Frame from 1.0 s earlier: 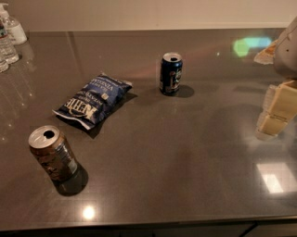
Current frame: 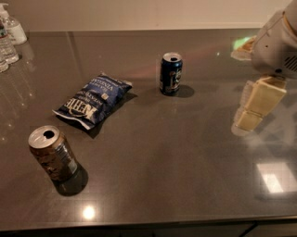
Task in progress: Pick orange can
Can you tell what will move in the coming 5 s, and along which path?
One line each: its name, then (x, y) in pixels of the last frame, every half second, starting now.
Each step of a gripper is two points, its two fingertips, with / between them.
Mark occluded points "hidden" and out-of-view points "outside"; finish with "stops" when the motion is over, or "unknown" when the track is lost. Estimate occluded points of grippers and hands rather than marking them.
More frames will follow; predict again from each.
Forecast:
orange can: (53, 154) (53, 154) (53, 154) (53, 154) (53, 154) (53, 154) (53, 154) (53, 154) (53, 154) (54, 149) (58, 135)
robot gripper: (232, 56)/(237, 133) (199, 62)/(205, 139) (165, 69)/(174, 145) (133, 77)/(144, 151) (110, 83)/(121, 156) (89, 89)/(102, 161) (71, 97)/(86, 171) (54, 107)/(71, 179) (40, 120)/(57, 182) (40, 130)/(47, 165) (44, 114)/(50, 149)

